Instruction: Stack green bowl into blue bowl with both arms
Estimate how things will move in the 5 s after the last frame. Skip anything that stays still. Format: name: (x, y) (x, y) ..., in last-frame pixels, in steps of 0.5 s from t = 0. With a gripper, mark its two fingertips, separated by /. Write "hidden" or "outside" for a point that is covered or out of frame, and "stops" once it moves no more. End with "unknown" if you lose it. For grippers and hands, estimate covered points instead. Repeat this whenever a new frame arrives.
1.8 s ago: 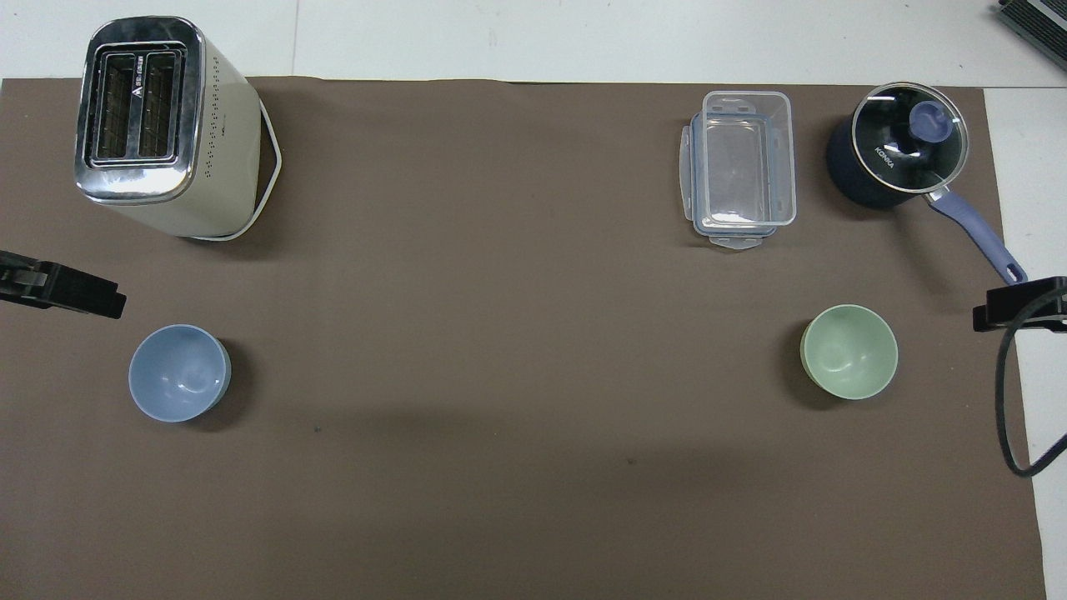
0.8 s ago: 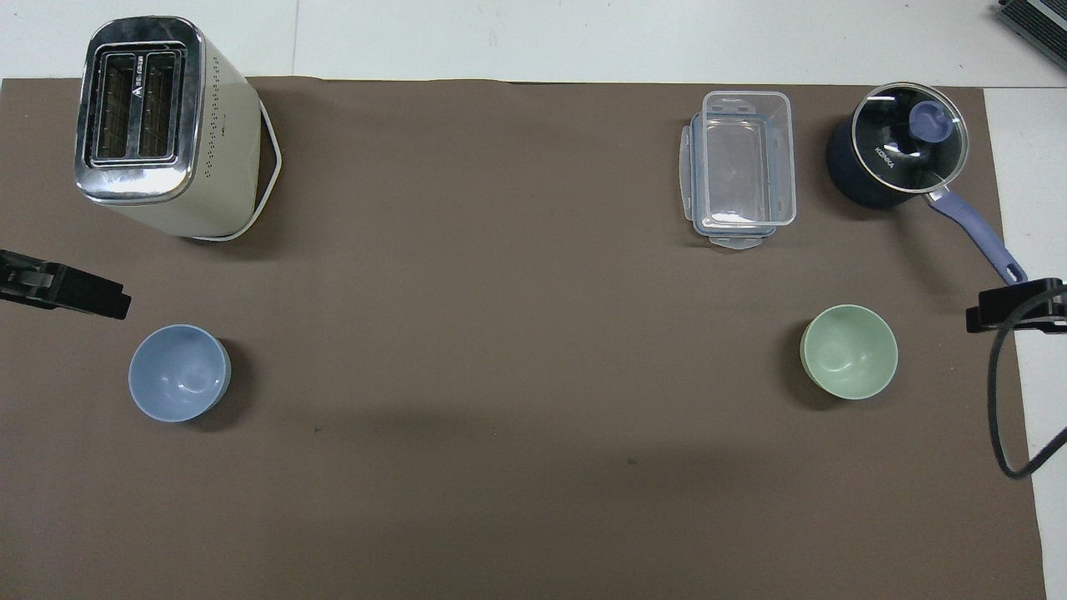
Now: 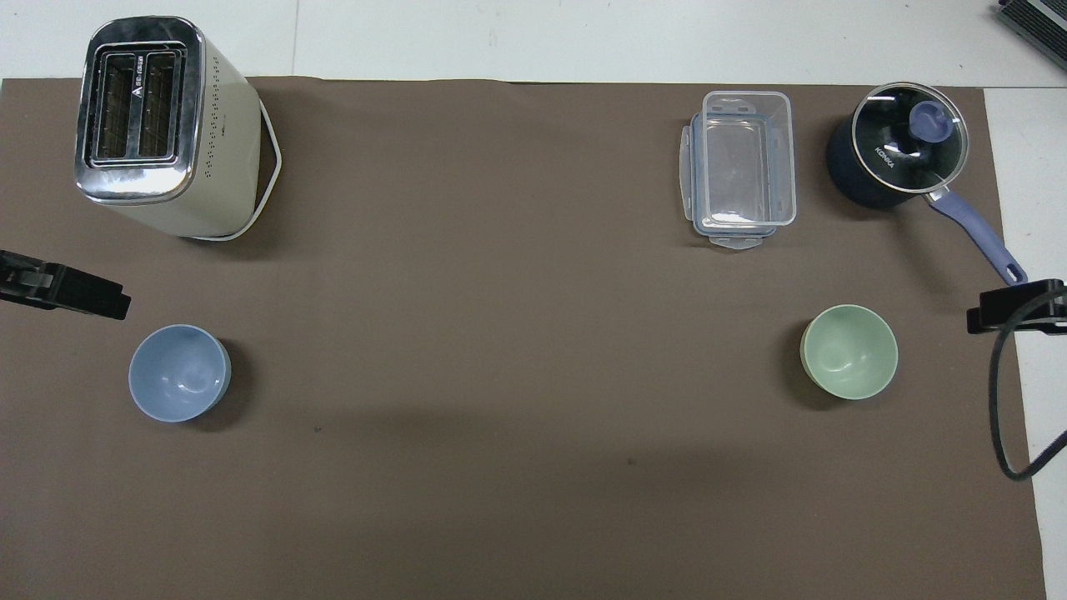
robot's left gripper: (117, 305)/(22, 289) (115, 305)/(20, 289) (114, 305)/(20, 289) (115, 305)/(20, 289) (115, 305)/(21, 290) (105, 310)/(13, 298) (74, 334)/outside (60, 347)/outside (70, 354)/(10, 340) (100, 345)/(47, 334) (141, 354)/(100, 347)

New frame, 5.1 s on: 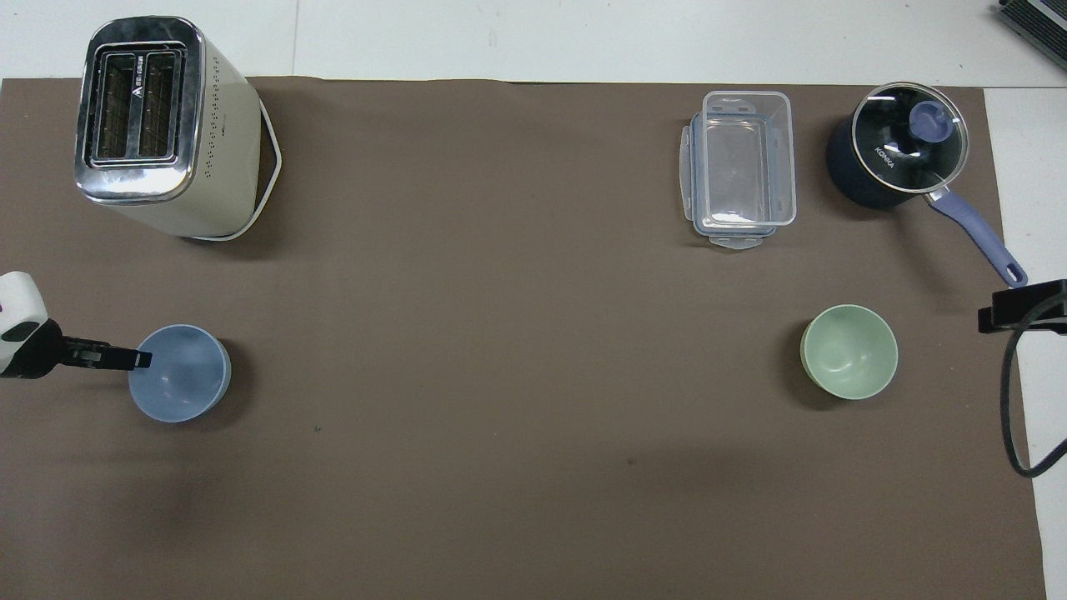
blue bowl: (178, 373) (178, 373) (182, 379) (199, 383) (265, 381) (394, 372) (476, 374) (489, 372) stops
robot's left gripper: (144, 358)/(107, 352) (148, 369)/(130, 366) (148, 372)/(146, 372) (158, 372)/(156, 372) (229, 370)/(227, 369) (350, 365)/(348, 365) (446, 374)/(443, 374) (447, 372)/(444, 372) (449, 371)/(447, 371) (462, 368)/(435, 372) (434, 352)/(370, 353)
robot's right gripper: outside/(991, 320) outside/(992, 320) outside/(993, 320) outside/(995, 320) outside/(996, 320) outside/(996, 320) outside/(996, 320) outside/(997, 320) outside/(997, 320) outside/(999, 322) (1024, 320)/(937, 312)

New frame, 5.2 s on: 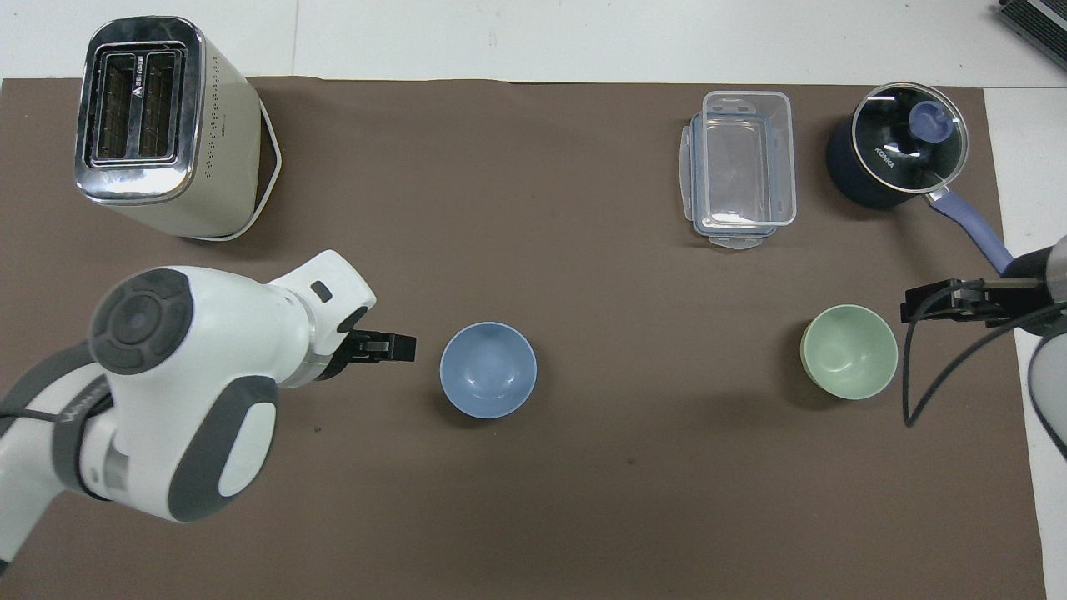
green bowl: (849, 352) (849, 352) (849, 352) (847, 352) (846, 342) (862, 329) (796, 325) (680, 325) (562, 340) (494, 358) (483, 365)
robot's left gripper: (398, 346)/(331, 344) (269, 291)/(188, 281) (168, 286)/(73, 268) (175, 278)/(82, 262) (169, 285)/(76, 267) stops
robot's right gripper: (984, 315)/(905, 312) (920, 324)/(856, 326) (919, 342)/(860, 347) (900, 343)/(868, 346) (887, 337)/(884, 338) (906, 323)/(903, 323) (896, 303)/(892, 303) (755, 316)/(751, 316) (607, 345)/(604, 345) (545, 364)/(542, 363) (535, 368)/(532, 368)

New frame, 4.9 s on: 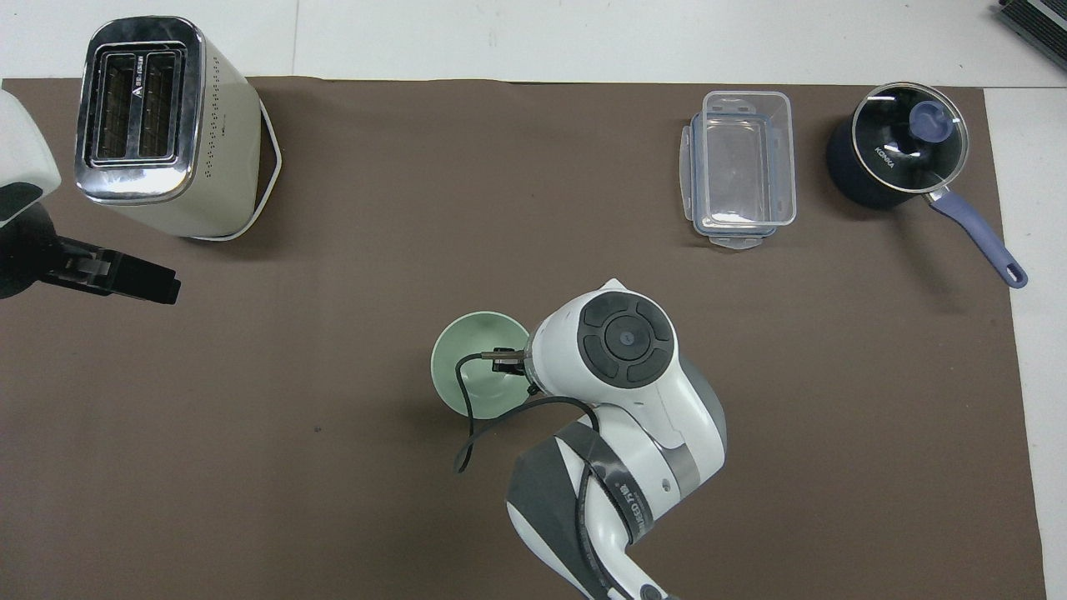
robot's right gripper: (537, 368)/(534, 368) (533, 365)/(529, 365) (536, 367)/(533, 367) (537, 369)/(534, 369) (534, 371)/(530, 371) (534, 370)/(531, 370) (534, 366)/(531, 366) (536, 368)/(533, 368) (541, 369)/(529, 368) (571, 349)/(522, 345) (677, 290)/(605, 278)

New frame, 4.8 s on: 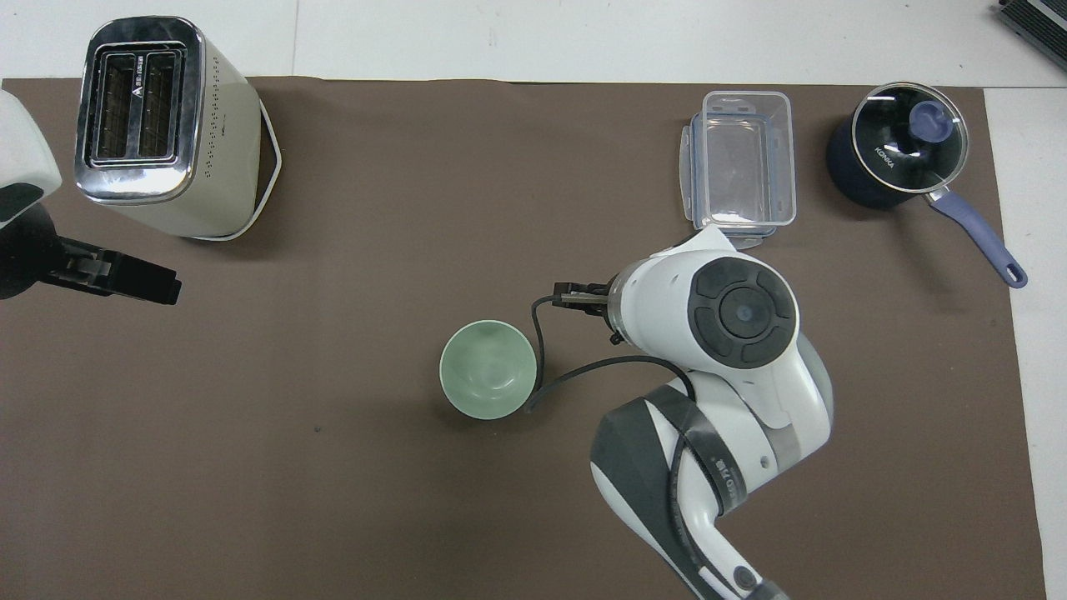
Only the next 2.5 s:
robot's right gripper: (644, 306)/(576, 296) (726, 279)/(648, 262) (814, 286)/(729, 261) (1001, 289)/(902, 271) outside/(979, 314) outside/(1011, 312)

